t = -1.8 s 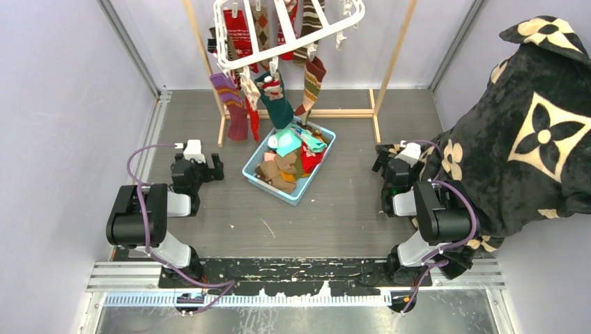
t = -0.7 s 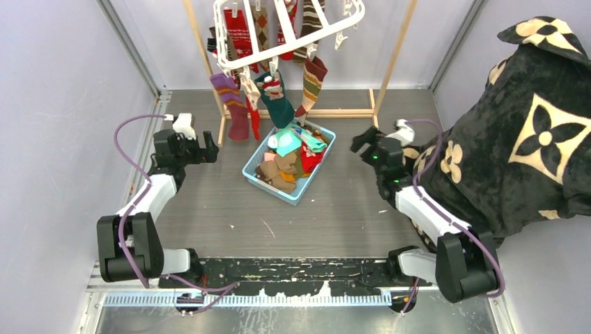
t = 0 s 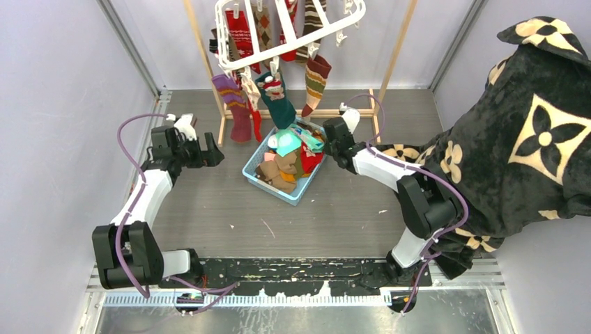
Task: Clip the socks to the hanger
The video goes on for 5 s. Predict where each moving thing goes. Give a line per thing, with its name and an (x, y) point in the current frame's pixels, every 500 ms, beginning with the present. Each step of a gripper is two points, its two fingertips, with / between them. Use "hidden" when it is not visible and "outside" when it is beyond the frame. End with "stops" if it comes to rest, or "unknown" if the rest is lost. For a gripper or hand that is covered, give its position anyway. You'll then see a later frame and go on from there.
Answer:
light blue plastic basket: (289, 161) (289, 173) (290, 181) (291, 181) (291, 181) (291, 181) (293, 181) (293, 181) (295, 178) stops
mint green sock: (296, 141) (296, 154) (297, 161) (299, 161) (300, 162) (301, 162) (301, 162) (301, 162) (308, 165) (312, 168) (313, 169)
red Christmas sock: (310, 158) (309, 175) (309, 185) (310, 185) (311, 186) (312, 186) (312, 186) (312, 186) (308, 188) stops
robot's left gripper: (199, 157)/(223, 156) (214, 166)/(234, 169) (226, 177)/(245, 190) (224, 177)/(243, 191) (221, 173)/(242, 186) (221, 161)/(243, 173) (222, 169)/(243, 182) (221, 180)/(241, 194) (221, 176)/(241, 190) (222, 169)/(242, 183) (215, 167)/(236, 181)
robot's right gripper: (329, 144)/(333, 145) (332, 160)/(332, 160) (328, 169)/(349, 179) (322, 148)/(339, 147) (319, 155)/(327, 154) (345, 171)/(345, 171) (343, 144)/(364, 148) (323, 157)/(339, 155) (331, 161)/(336, 161) (335, 177)/(350, 176) (343, 90)/(364, 90)

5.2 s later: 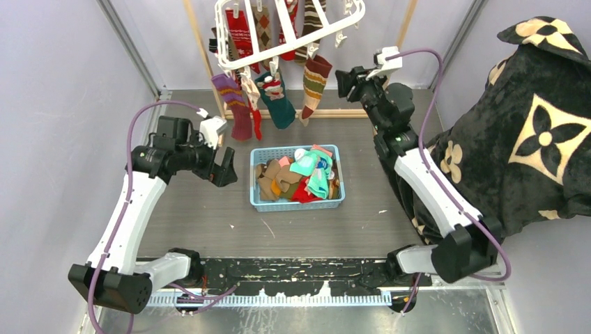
robot's left gripper: (215, 165)/(236, 178) (217, 163)/(240, 173) (218, 159)/(241, 167) (217, 151)/(240, 158) (235, 131)/(254, 139) (257, 96)/(275, 106) (266, 65)/(284, 75) (270, 64)/(286, 74) (270, 66)/(284, 75) (274, 68)/(284, 73) (273, 66)/(276, 67)
robot's right gripper: (338, 71)/(352, 69) (333, 50)/(348, 44) (333, 45)/(339, 42) (331, 45)/(335, 43) (307, 66)/(311, 64) (288, 80)/(292, 78) (275, 84)/(280, 81) (269, 85)/(273, 83) (269, 87)/(273, 85) (267, 87)/(271, 85) (270, 100)/(291, 90)

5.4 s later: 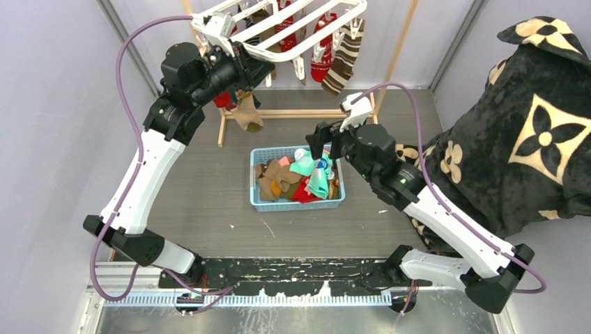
mint green sock: (313, 169) (313, 169) (313, 169) (316, 166) (327, 156) (321, 155) (301, 165) (289, 171) (285, 172) (286, 170) (287, 168)
robot's right gripper: (308, 136)/(335, 128) (306, 179)/(328, 171) (316, 193)/(330, 187) (324, 187)/(324, 187) (339, 147)/(339, 147) (339, 151)/(339, 151) (289, 179)/(289, 179) (254, 183)/(254, 183) (248, 194)/(263, 188) (259, 206)/(265, 184) (252, 210)/(252, 188)

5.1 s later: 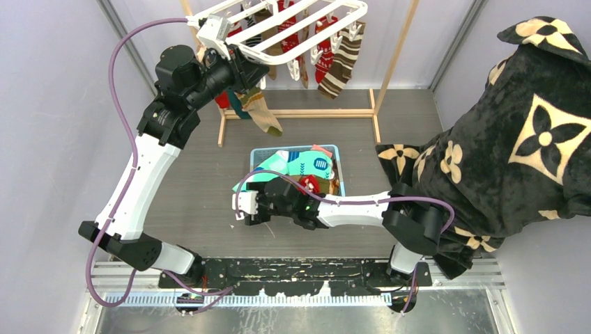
mint green sock: (287, 167) (285, 168) (285, 168) (288, 166) (301, 145) (298, 136) (289, 133) (287, 130) (282, 125) (278, 125) (274, 125)
robot's right gripper: (250, 208)/(250, 187) (246, 202)/(247, 188) (242, 192)/(242, 191) (257, 157)/(257, 156) (284, 124)/(285, 124) (283, 109)/(284, 109) (276, 108)/(277, 108) (279, 106)/(279, 106) (274, 104)/(275, 104) (272, 104)/(273, 104) (269, 99)/(270, 99)

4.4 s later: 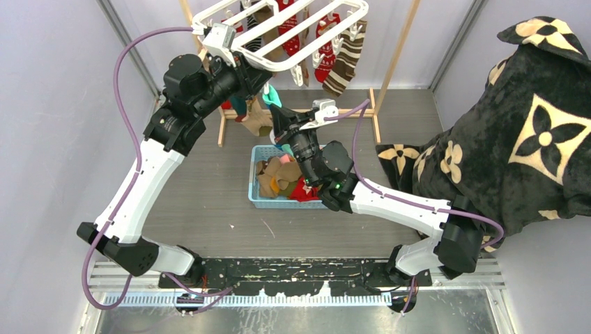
mint green sock: (279, 125) (275, 125) (274, 128) (273, 132) (260, 131) (253, 125) (246, 120) (244, 119) (243, 119) (242, 118) (287, 103)
robot's left gripper: (266, 71)/(270, 72) (266, 71)/(270, 72) (256, 71)/(278, 77) (234, 89)/(257, 97) (248, 128)/(262, 135) (253, 119)/(255, 120) (243, 112)/(244, 113) (235, 105)/(237, 105) (234, 103)/(235, 103) (232, 103)/(234, 103) (220, 99)/(246, 107)
robot's right gripper: (273, 104)/(273, 104) (271, 100)/(272, 100) (269, 99)/(269, 99) (262, 99)/(262, 99) (251, 92)/(252, 92) (239, 97)/(247, 95) (281, 97)/(295, 94) (287, 85)/(299, 79) (284, 68)/(291, 64) (287, 63)/(290, 62) (275, 73)/(278, 72)

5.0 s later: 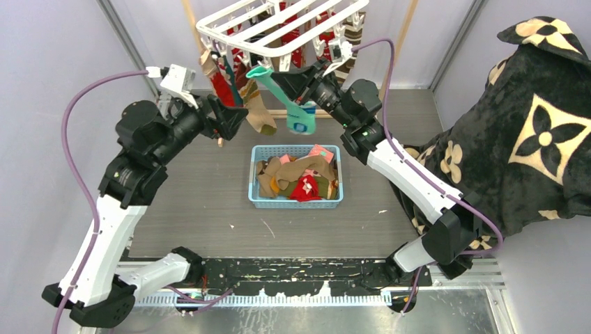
mint green sock: (287, 102) (242, 124) (241, 127) (243, 127) (246, 126) (245, 127) (244, 127) stops
red Christmas sock: (306, 188) (306, 188) (306, 188) (306, 188) (306, 188) (306, 188) (306, 188) (306, 188) (306, 187) (301, 183) (295, 178)
robot's left gripper: (221, 99)/(247, 108) (245, 73)/(266, 79) (248, 68)/(266, 69) (255, 67)/(267, 67) (259, 65)/(266, 65) (257, 63)/(261, 63) (256, 65)/(260, 65) stops
robot's right gripper: (272, 74)/(275, 72) (248, 86)/(251, 84) (247, 87)/(250, 85) (247, 86)/(250, 85) (247, 86)/(250, 84) (263, 106)/(285, 96) (298, 152)/(318, 147) (307, 180)/(320, 177) (308, 181)/(310, 180) (295, 152)/(295, 152) (283, 148)/(296, 146)

